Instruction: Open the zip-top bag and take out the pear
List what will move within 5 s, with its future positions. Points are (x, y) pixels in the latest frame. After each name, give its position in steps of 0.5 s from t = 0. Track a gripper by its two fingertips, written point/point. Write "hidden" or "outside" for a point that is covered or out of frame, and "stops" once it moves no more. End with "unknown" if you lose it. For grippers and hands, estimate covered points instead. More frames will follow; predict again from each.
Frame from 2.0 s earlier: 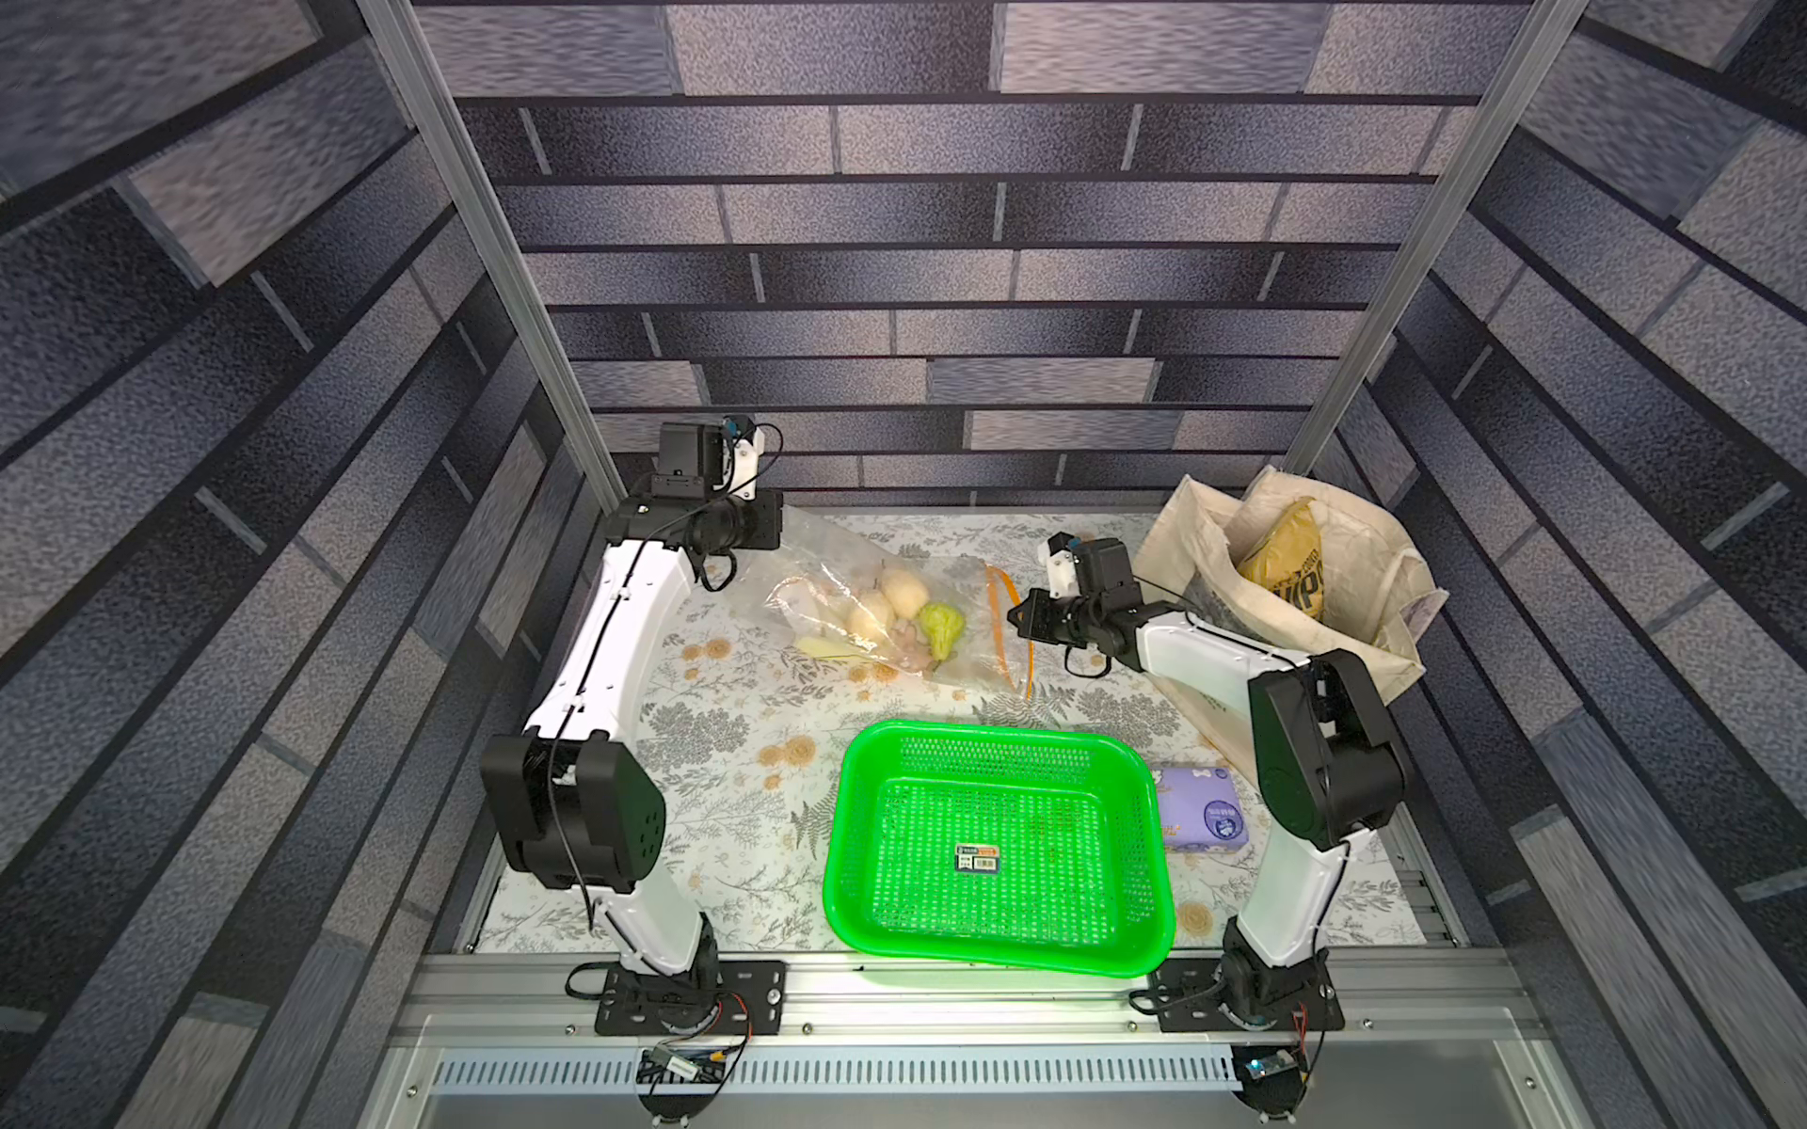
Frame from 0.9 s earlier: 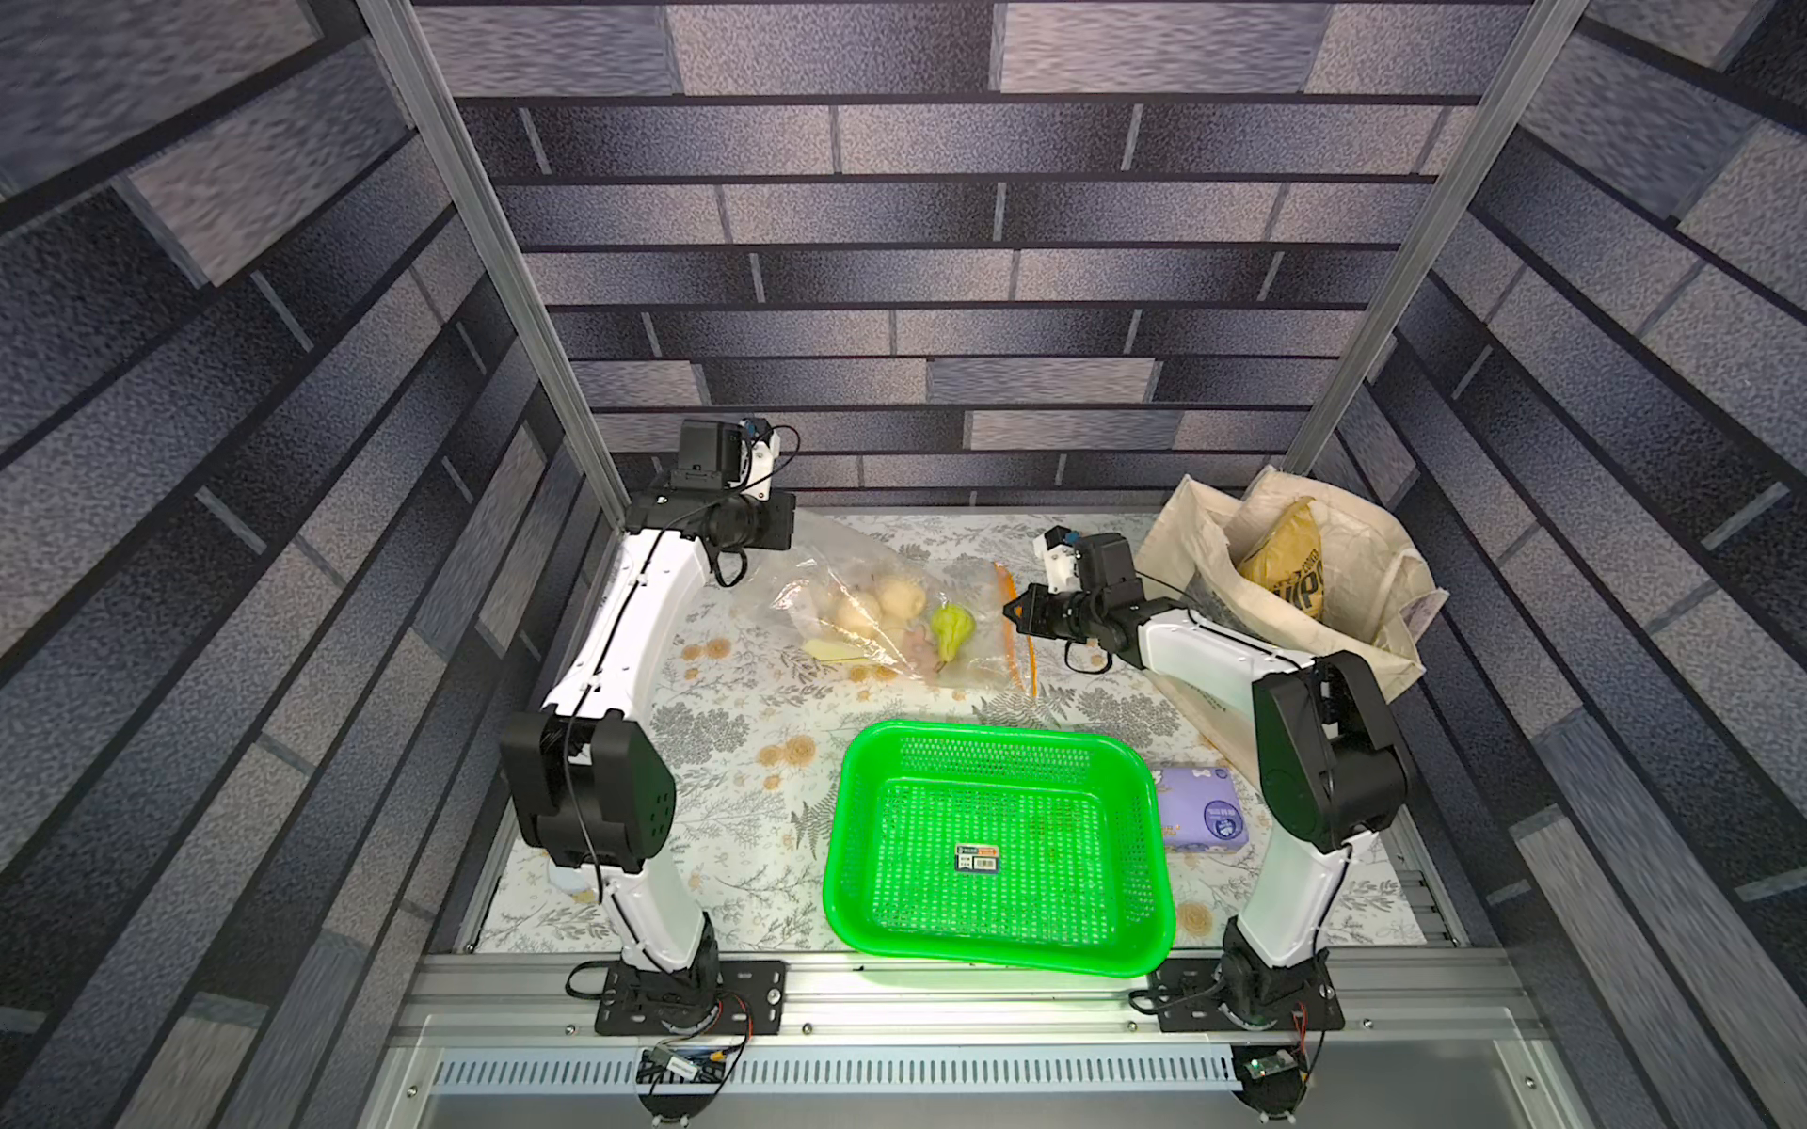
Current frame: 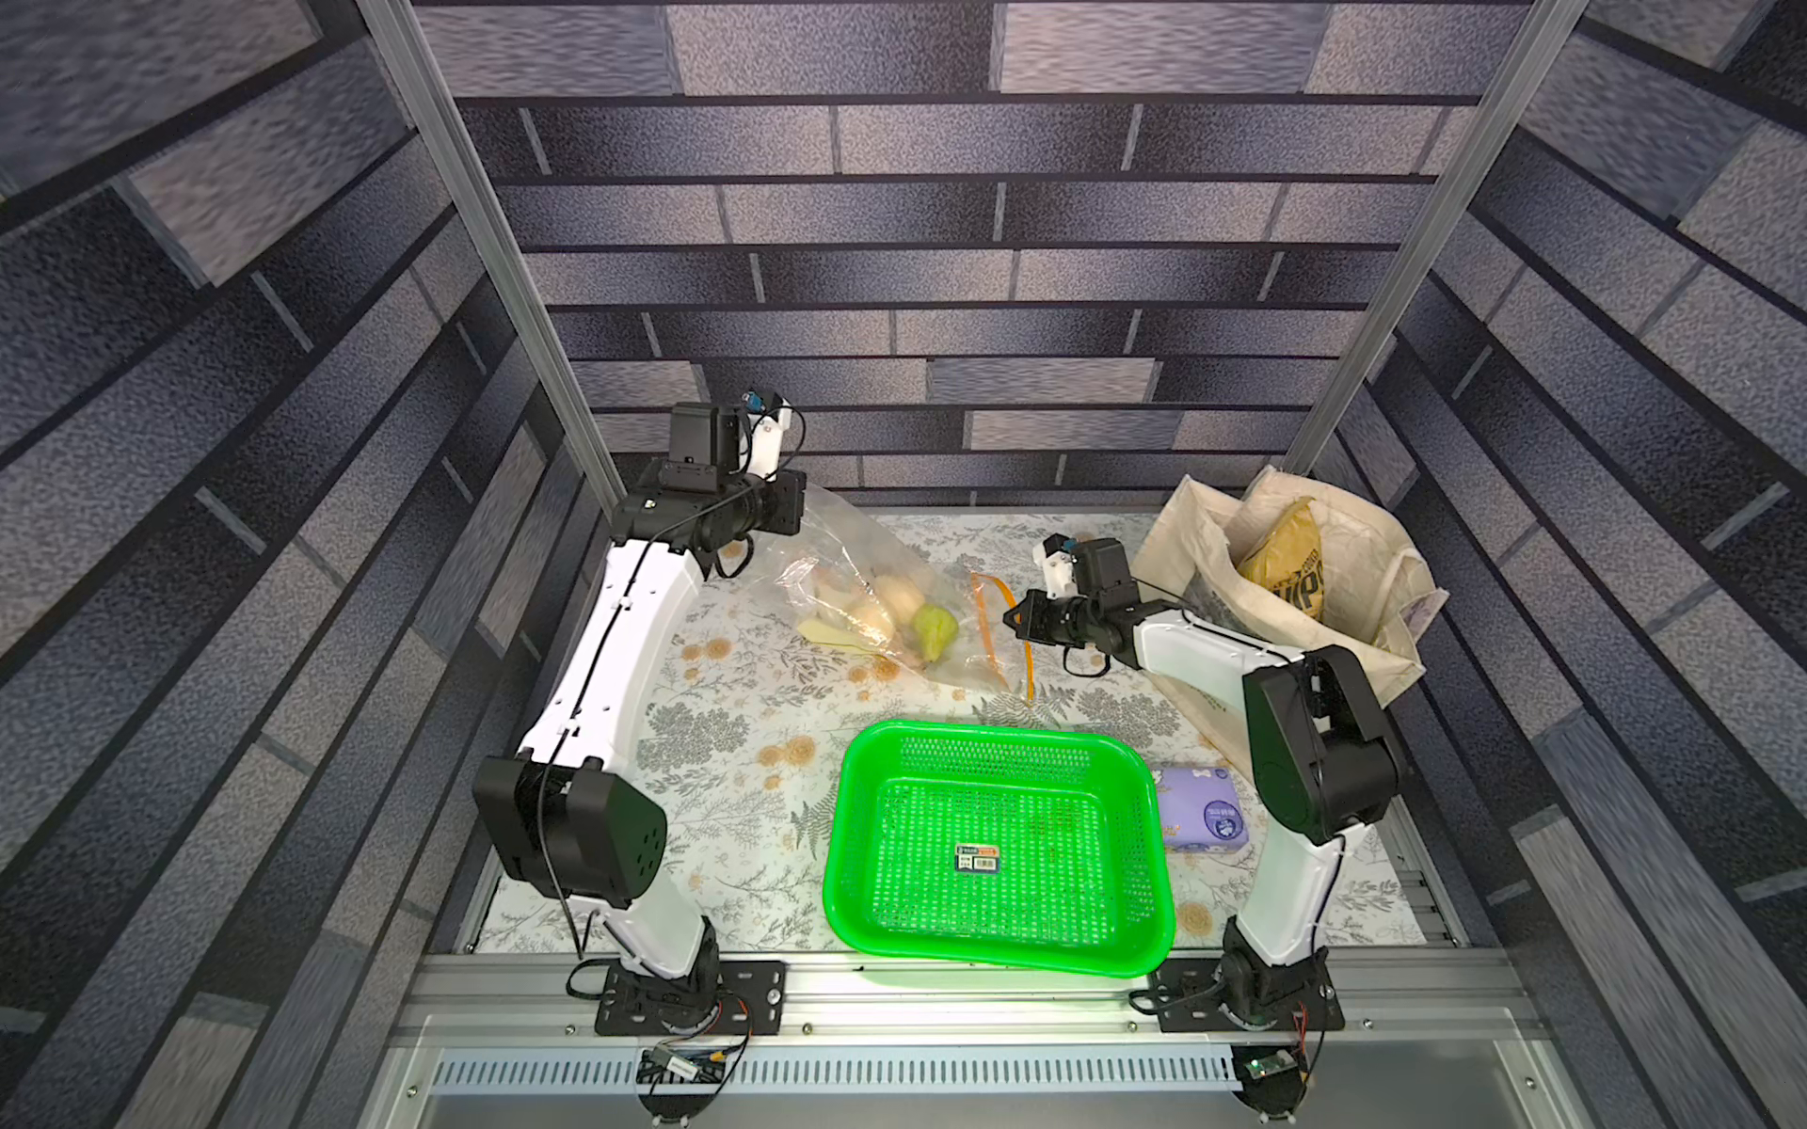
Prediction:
clear zip-top bag with orange seal: (895, 598) (887, 598) (890, 601) (892, 596) (892, 597) (886, 611) (882, 620) (881, 621) (878, 621) (868, 623) (863, 626)
long pale yellow vegetable: (836, 635) (827, 635) (830, 637) (830, 629) (827, 628) (825, 648) (824, 665) stops
robot's left gripper: (794, 489)/(795, 490) (773, 490)/(774, 490) (762, 502)/(763, 502) (770, 484)/(770, 484) (773, 479)/(774, 479) (752, 511)/(752, 511) (737, 540)/(743, 540) (737, 551)/(738, 551) (725, 555)/(726, 555) (720, 560)/(722, 560) (699, 546)/(740, 544)
robot's right gripper: (1006, 617)/(1007, 617) (1007, 616)/(1009, 616) (1014, 600)/(1015, 600) (1015, 601)/(1016, 601) (1015, 606)/(1016, 606) (1012, 605)/(1014, 606) (1004, 604)/(1005, 604) (999, 598)/(1001, 599) (1006, 577)/(1007, 577) (1003, 576)/(1003, 577) (993, 567)/(993, 568)

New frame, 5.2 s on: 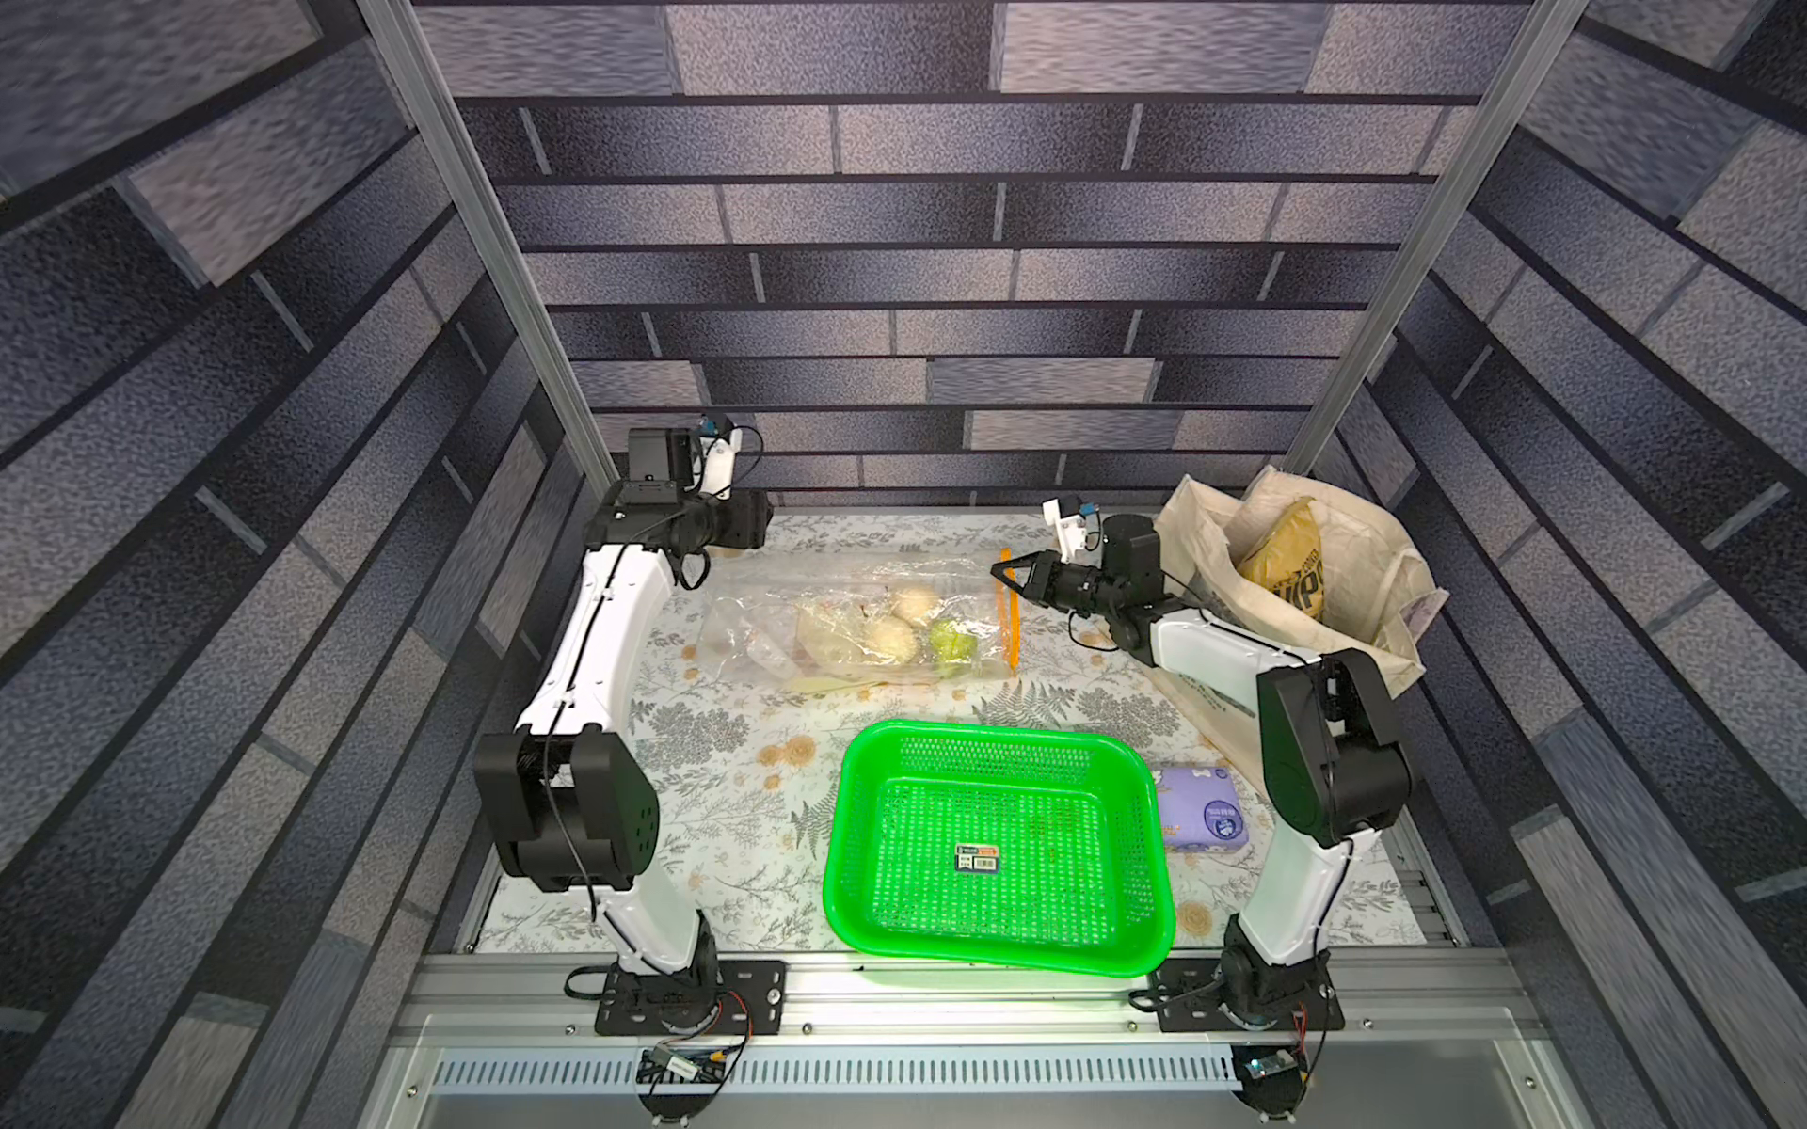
robot's left gripper: (725, 506)/(773, 512) (860, 506)/(897, 537) (922, 552)/(949, 592) (934, 576)/(954, 621) (938, 595)/(943, 608) (941, 601)/(941, 601) stops
robot's right gripper: (990, 570)/(991, 571) (987, 570)/(988, 571) (985, 567)/(986, 568) (983, 567)/(984, 567) (982, 566)/(983, 566) (978, 567)/(991, 572) (1007, 593)/(1023, 599) (1006, 615)/(1031, 627) (982, 607)/(1007, 633) (961, 614)/(990, 650) (938, 613)/(967, 646)

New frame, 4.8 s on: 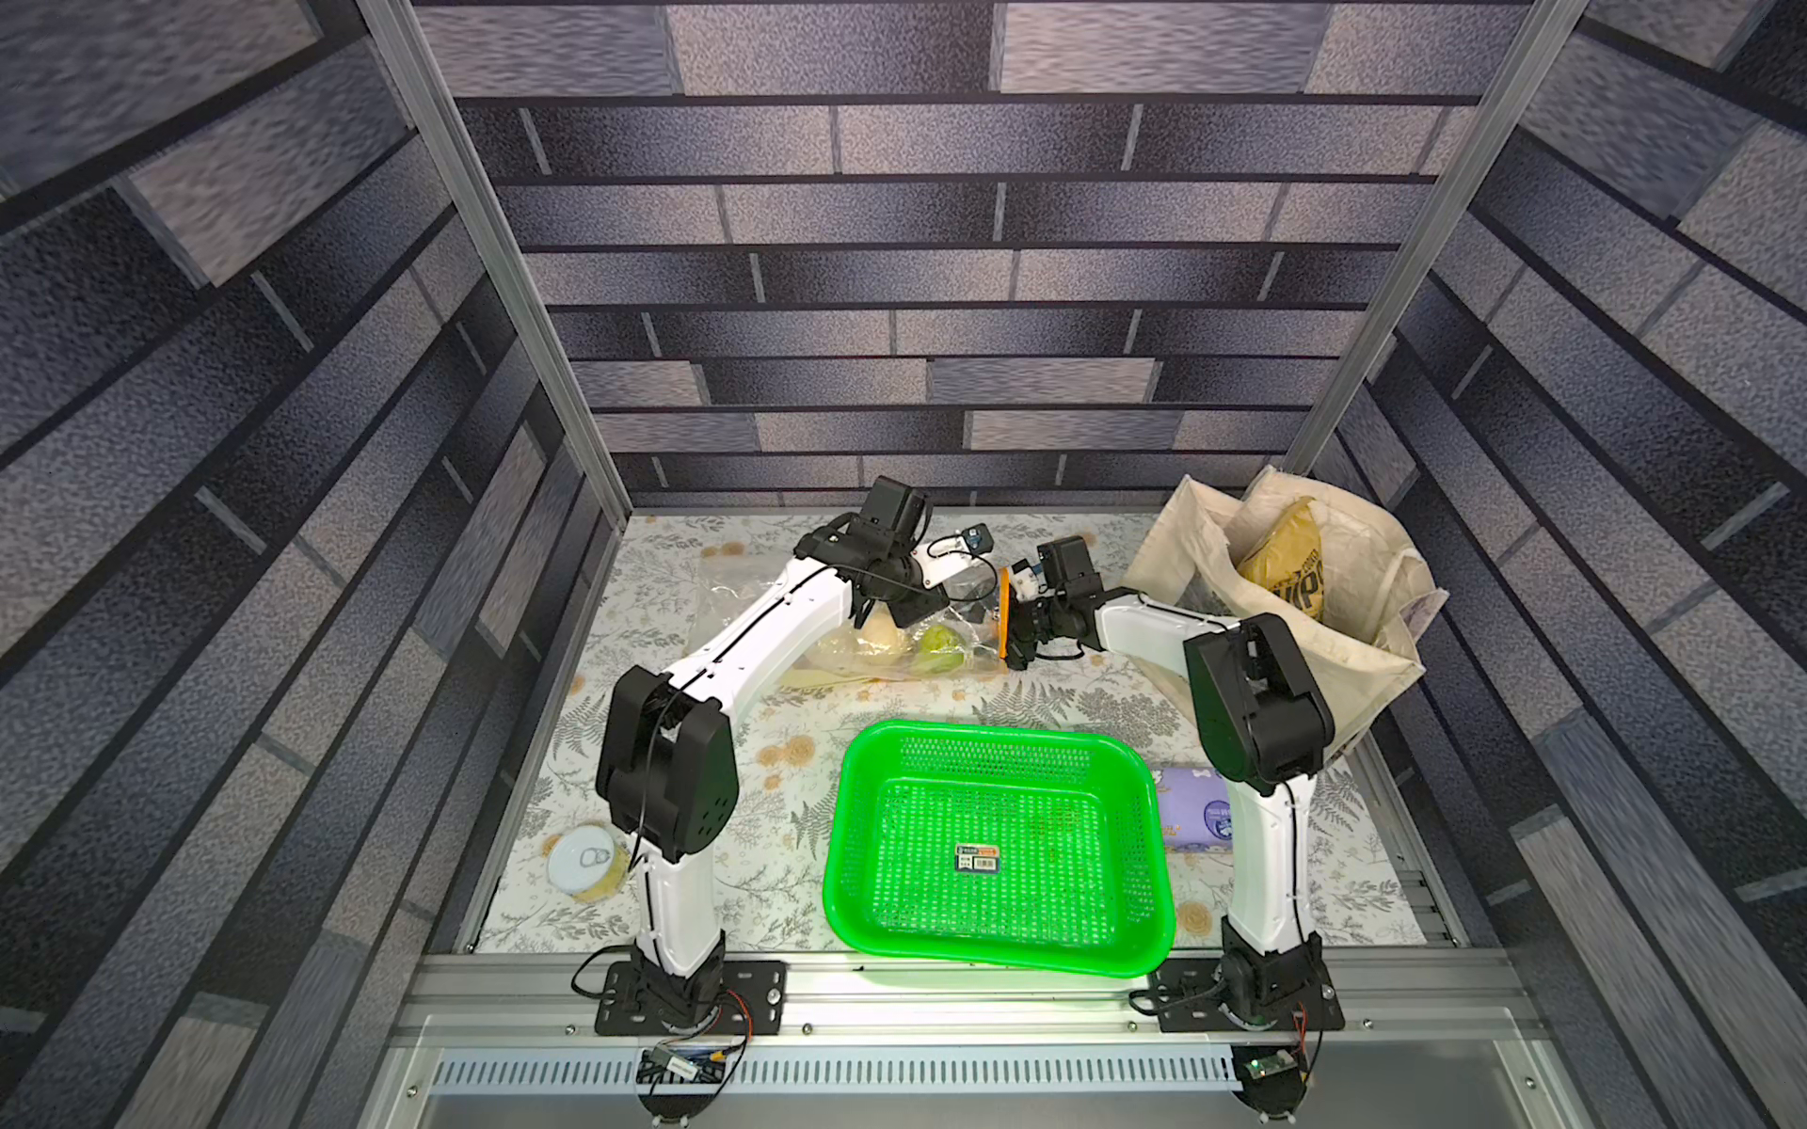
yellow-green pear: (940, 646) (943, 649) (940, 651) (949, 646) (1002, 619) (1036, 601) (980, 731) (980, 796) (985, 807) (1006, 802) (1000, 804)
robot's left gripper: (938, 589)/(938, 590) (941, 589)/(941, 590) (940, 591)/(941, 591) (913, 607)/(914, 608) (903, 597)/(903, 597) (889, 589)/(889, 590) stops
robot's right gripper: (944, 616)/(973, 651) (934, 632)/(968, 660) (927, 645)/(960, 666) (937, 644)/(965, 661) (995, 612)/(1025, 629) (1027, 613)/(1058, 615) (983, 740)/(1005, 727) (984, 803)/(1010, 779) (976, 787)/(1004, 761) (993, 652)/(1018, 652) (963, 586)/(994, 602)

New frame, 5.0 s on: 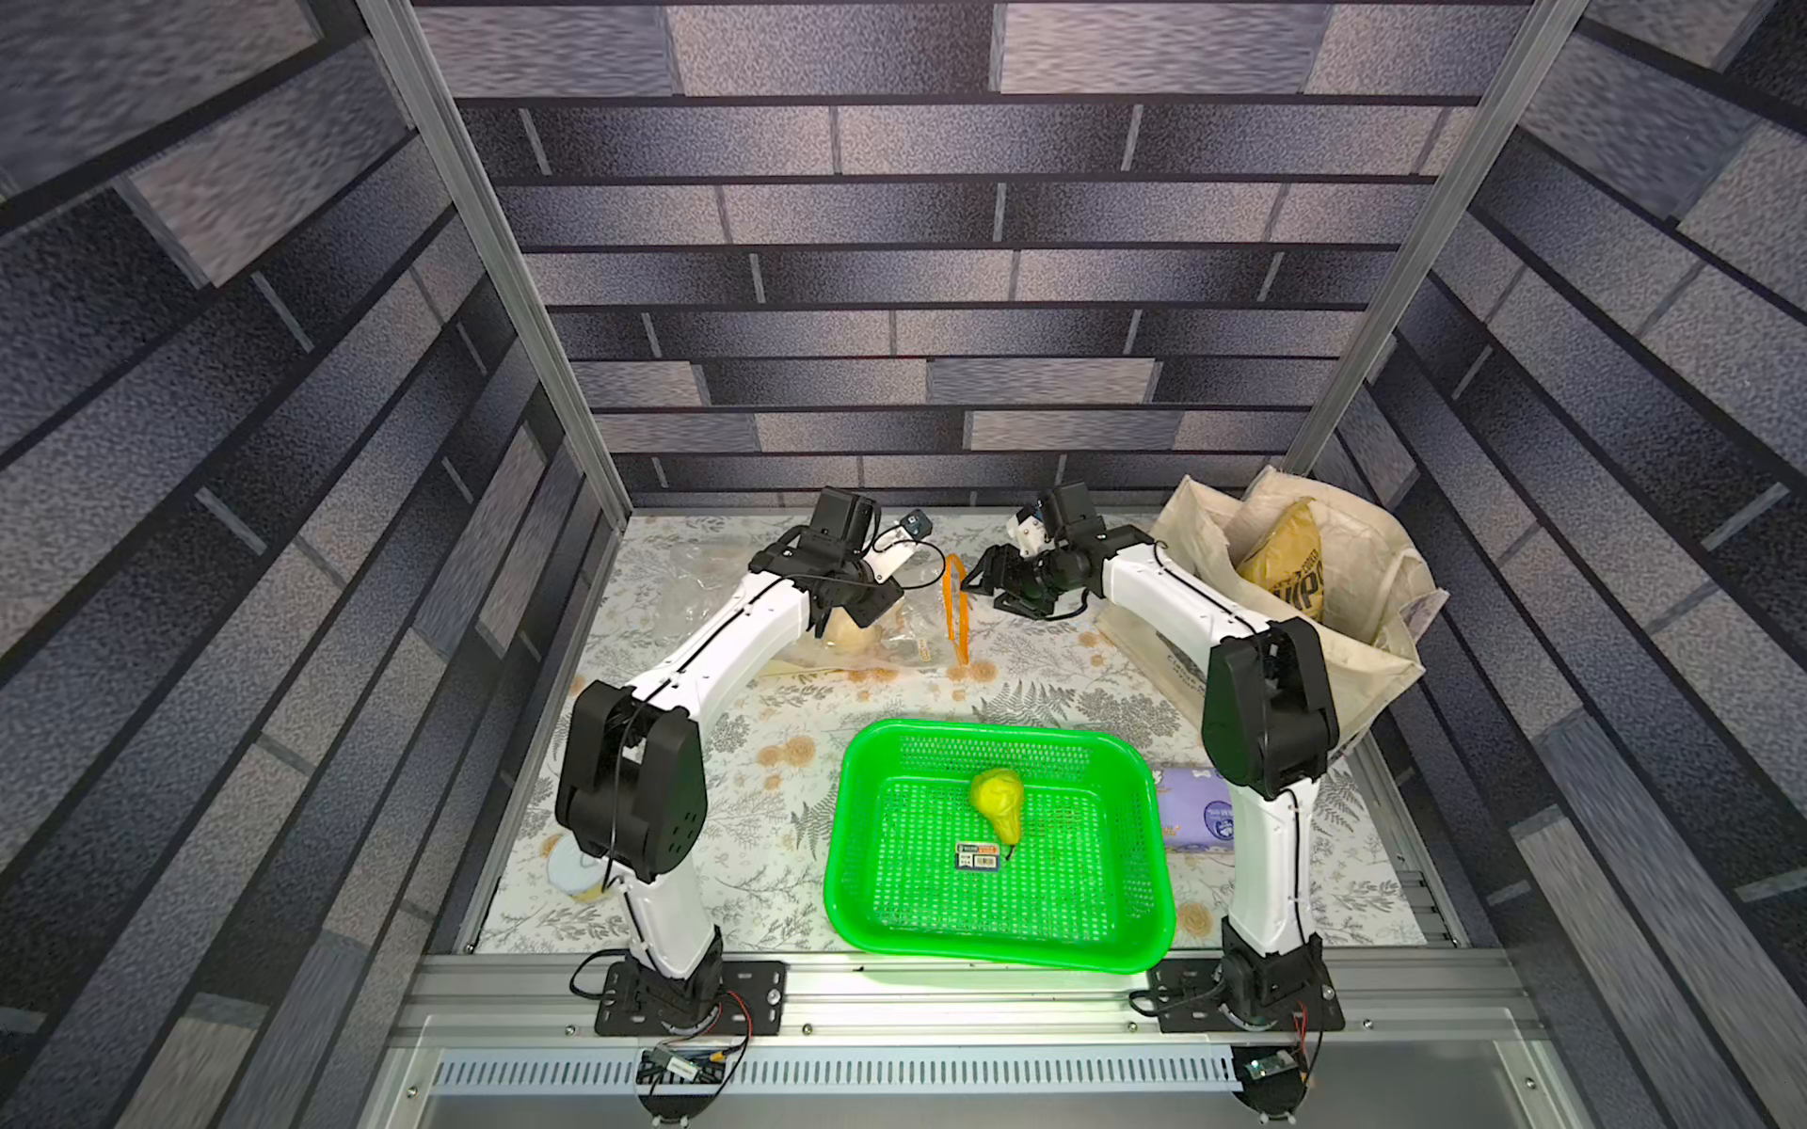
robot's left gripper: (882, 582)/(883, 582) (886, 579)/(886, 580) (889, 576)/(889, 576) (897, 574)/(897, 575) (901, 576)/(902, 577) (873, 551)/(905, 572) (807, 553)/(830, 554) (803, 617)/(815, 616) (810, 632)/(820, 631) (812, 630)/(822, 629) (829, 636)/(839, 635)
robot's right gripper: (961, 586)/(993, 604) (929, 599)/(956, 624) (905, 602)/(932, 636) (884, 603)/(913, 639) (869, 620)/(899, 655) (862, 620)/(893, 654) (861, 615)/(893, 646) (861, 613)/(892, 645) (858, 612)/(890, 644) (852, 609)/(884, 639) (841, 619)/(870, 647)

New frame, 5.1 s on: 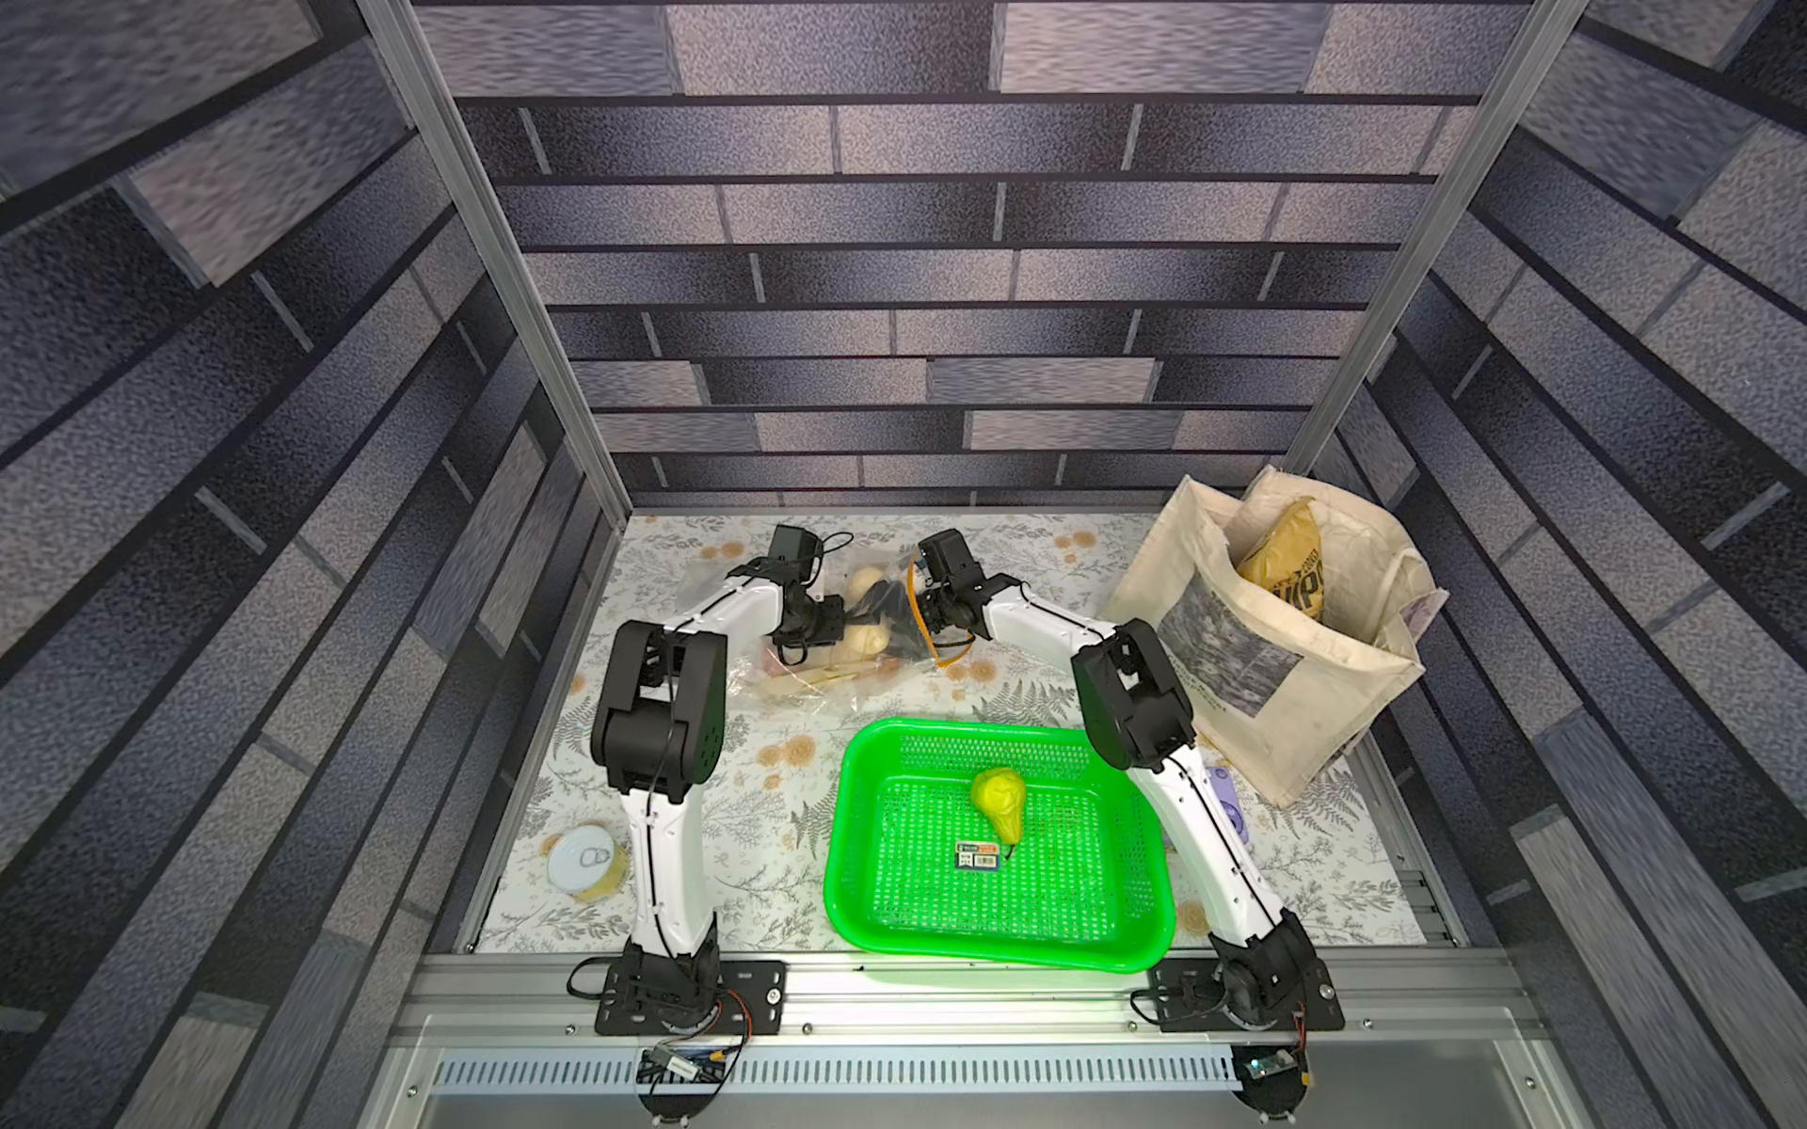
cream pear: (864, 638) (872, 635) (891, 626) (903, 620) (910, 617) (917, 616) (937, 617) (958, 618) (1006, 598) (1014, 644) (968, 755)
robot's left gripper: (828, 635)/(838, 634) (804, 618)/(822, 615) (816, 559)/(851, 561) (848, 578)/(885, 593) (870, 577)/(907, 605) (889, 594)/(899, 602) (889, 592)/(890, 592) (854, 589)/(855, 589) (852, 587)/(852, 587) (842, 580)/(843, 580) (839, 577)/(840, 577)
robot's right gripper: (841, 623)/(867, 648) (855, 628)/(879, 652) (875, 615)/(898, 638) (886, 605)/(910, 626) (886, 605)/(910, 627) (888, 599)/(910, 622) (893, 606)/(916, 629) (924, 612)/(948, 633) (989, 596)/(1014, 610) (1006, 657)/(1029, 650) (974, 794)/(975, 747)

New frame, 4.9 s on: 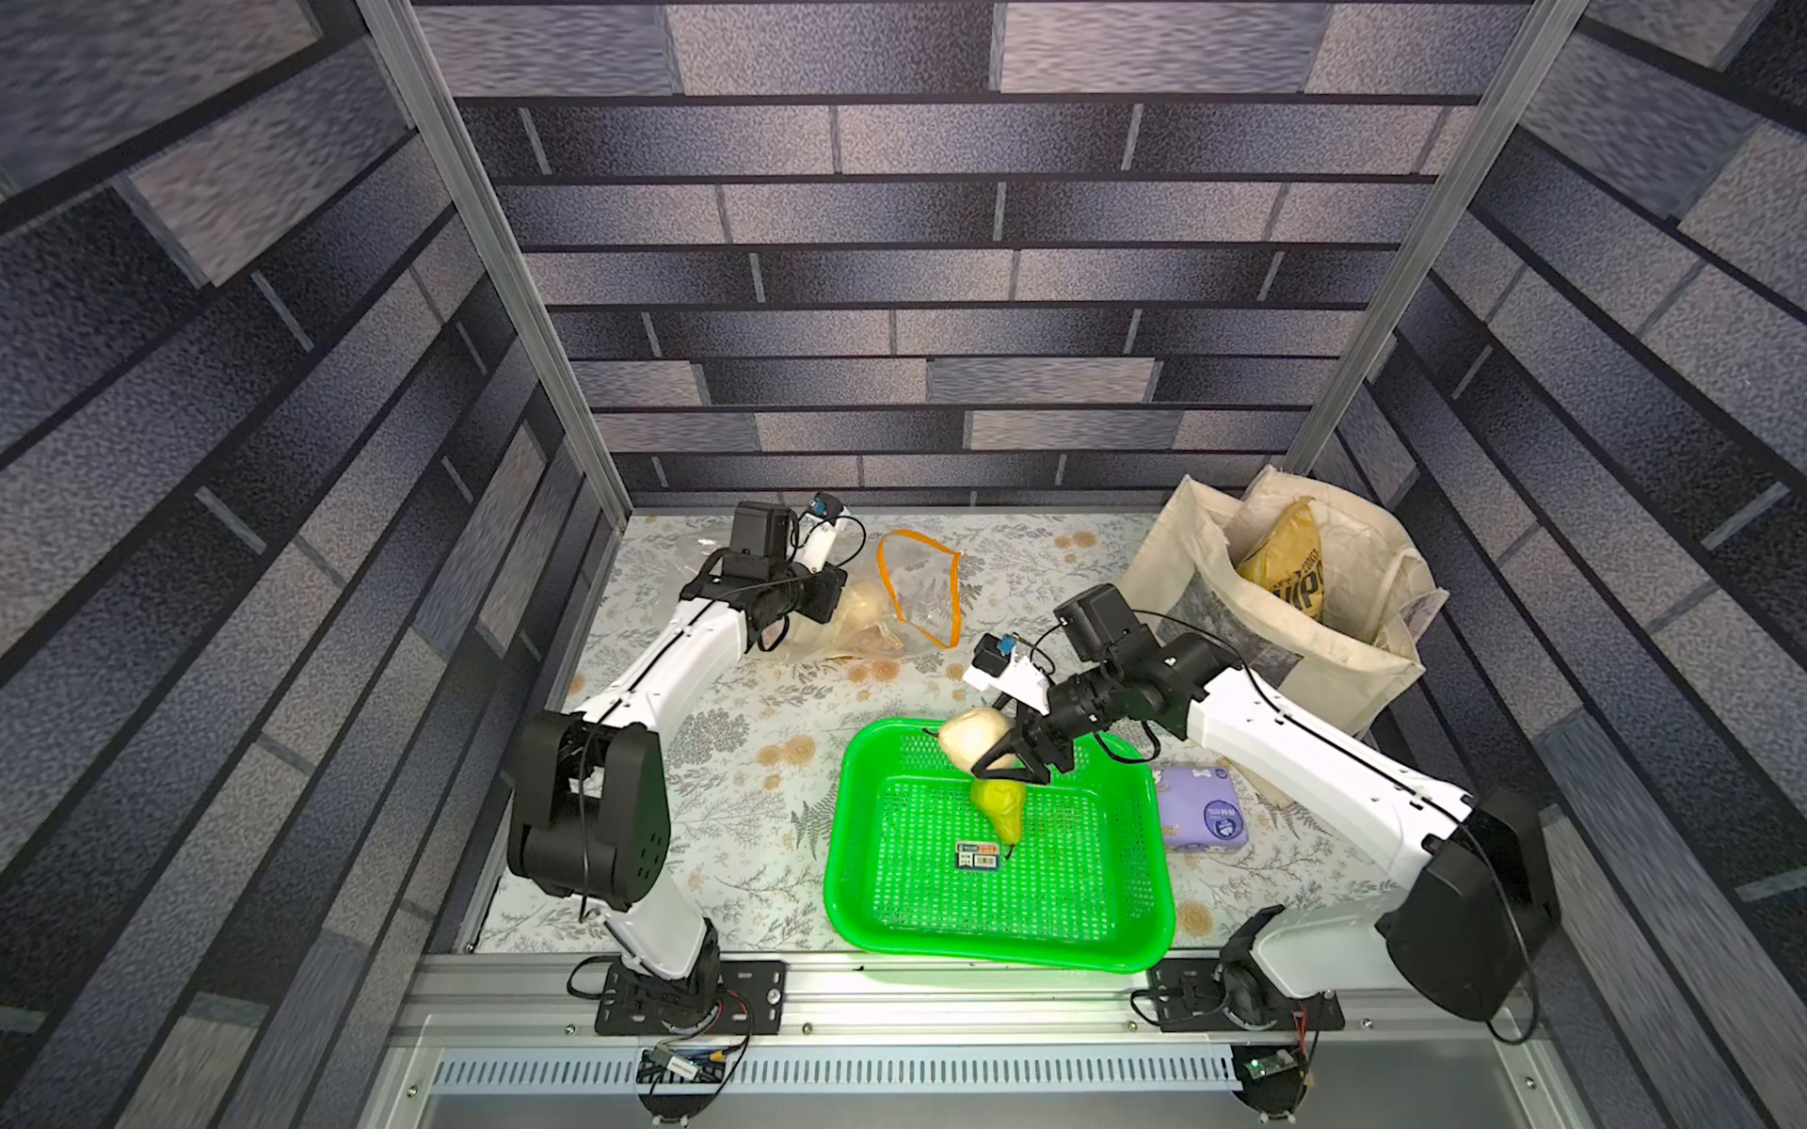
cream pear: (974, 739) (952, 796) (929, 799) (938, 804) stops
robot's left gripper: (839, 577)/(840, 577) (839, 577)/(840, 577) (839, 577)/(840, 577) (844, 579)/(844, 579) (855, 585)/(855, 585) (863, 579)/(864, 580) (869, 578)/(869, 579) stops
robot's right gripper: (975, 771)/(981, 731) (968, 825)/(962, 773) (945, 822)/(939, 751) (952, 679)/(979, 652) (938, 586)/(974, 607) (899, 607)/(936, 637) (868, 600)/(905, 631) (858, 608)/(893, 638) (865, 616)/(887, 634) (860, 589)/(897, 619) (861, 590)/(897, 620)

